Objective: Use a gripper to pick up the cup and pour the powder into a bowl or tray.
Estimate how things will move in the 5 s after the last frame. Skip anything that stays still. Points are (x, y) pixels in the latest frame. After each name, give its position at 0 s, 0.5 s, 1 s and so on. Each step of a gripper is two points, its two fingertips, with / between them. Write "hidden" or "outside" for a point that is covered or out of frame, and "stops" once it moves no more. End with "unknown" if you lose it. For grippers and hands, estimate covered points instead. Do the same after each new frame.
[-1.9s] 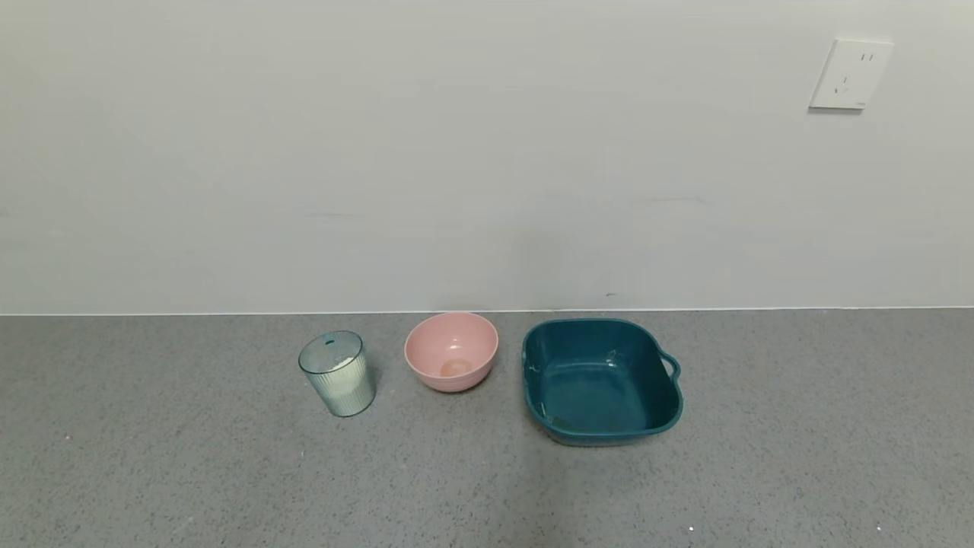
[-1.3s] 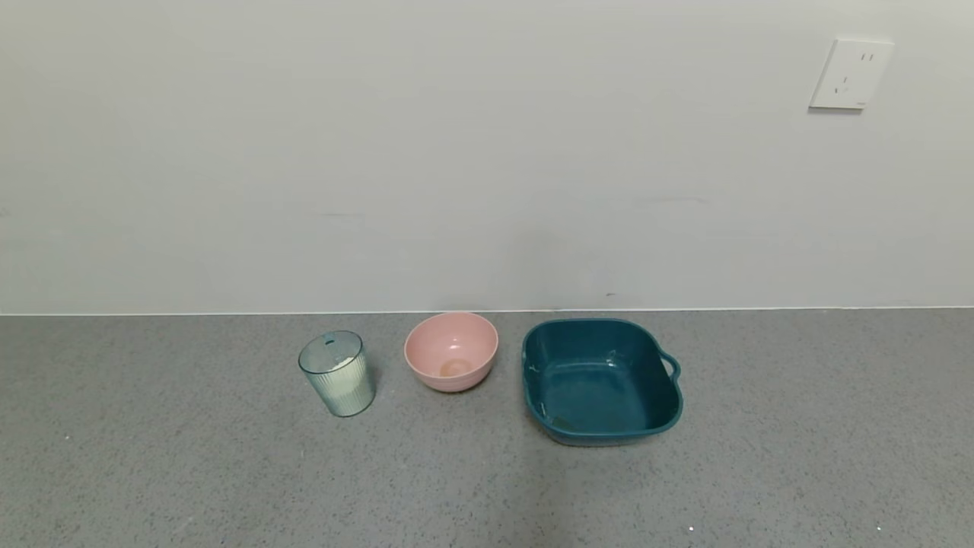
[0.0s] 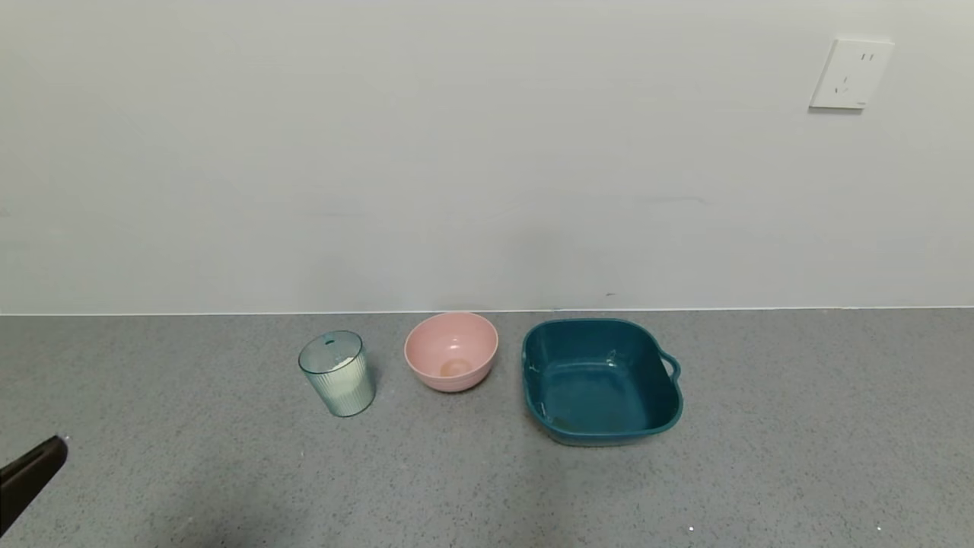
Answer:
robot's left gripper: outside/(43, 441) (65, 334)/(181, 346) (183, 344)/(271, 352) (235, 368)/(310, 376) (264, 381)/(332, 389) (291, 383)/(354, 391) (307, 381)/(366, 388) (317, 374)/(373, 381) (319, 372)/(369, 377) (323, 373)/(365, 378) (321, 365)/(363, 370)

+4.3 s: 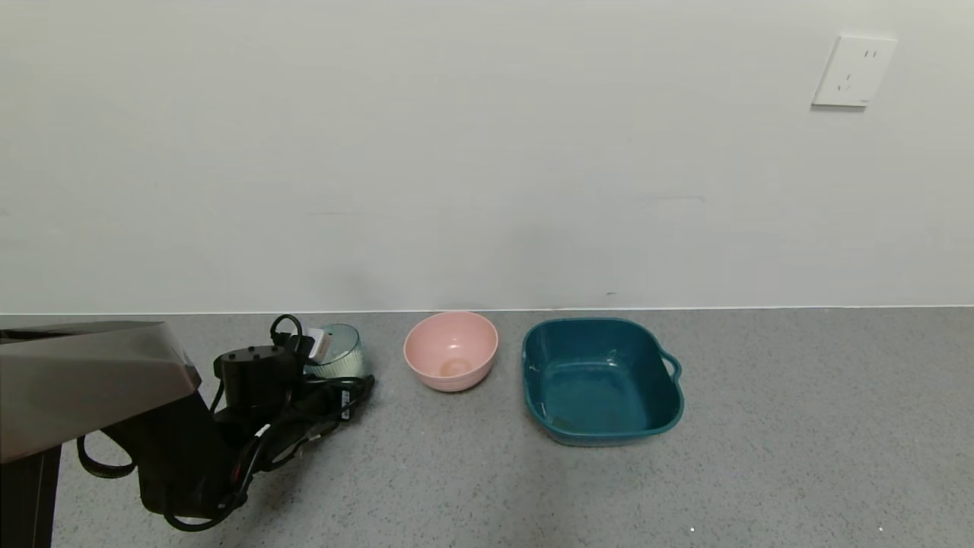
translucent teal ribbed cup: (338, 365) (338, 361) (335, 344) (344, 319) (356, 304) (366, 300) (374, 300) (383, 300) (391, 303) (401, 305) (412, 311)
robot's left gripper: (323, 373)/(365, 378) (322, 370)/(364, 375) (318, 354)/(361, 360) (323, 327)/(366, 341) (330, 304)/(370, 327) (336, 287)/(368, 321) (340, 274)/(361, 315) (357, 277)/(364, 321) (362, 275)/(358, 320) (371, 274)/(358, 318) (380, 277)/(360, 320)

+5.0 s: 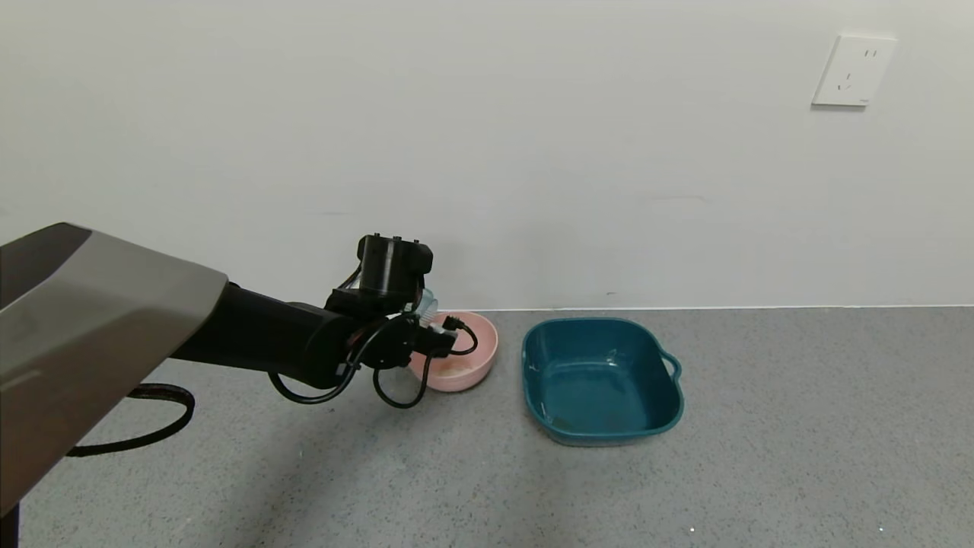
translucent teal ribbed cup: (412, 311) (417, 308) (421, 309) (419, 312) (417, 315) (411, 317) (389, 310) (366, 303) (344, 300) (330, 308) (329, 320)
robot's left gripper: (380, 277)/(360, 320) (389, 271)/(366, 313) (392, 272)/(365, 312) (392, 272)/(368, 314) (384, 282)/(370, 326) (381, 292)/(384, 337) (374, 294)/(397, 334) (356, 295)/(396, 323) (310, 308)/(361, 317) (298, 325)/(351, 328) (299, 336)/(351, 337)

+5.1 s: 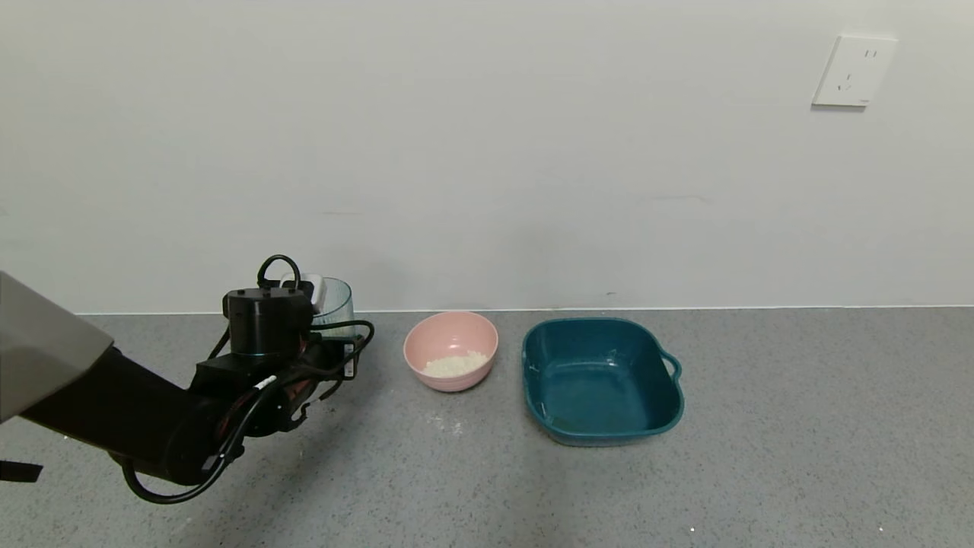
translucent teal ribbed cup: (329, 321) (335, 334) (338, 342) (342, 355) (344, 361) stops
robot's left gripper: (299, 336)/(351, 337) (307, 346)/(356, 347) (309, 356)/(357, 357) (314, 368)/(361, 370) (316, 372)/(362, 374) (318, 370)/(364, 371) (318, 372)/(364, 374) (317, 373)/(368, 376) (313, 372)/(371, 375) (304, 370)/(367, 374) (274, 364)/(346, 368)

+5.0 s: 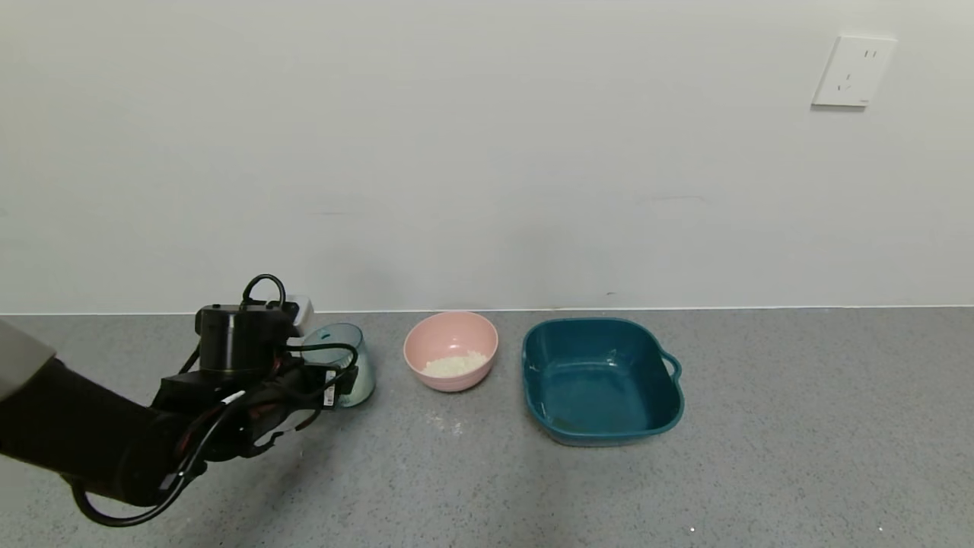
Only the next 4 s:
robot's left gripper: (274, 364)/(346, 368) (216, 374)/(304, 378) (141, 412)/(248, 413) (51, 476)/(178, 477) outside outside outside outside outside

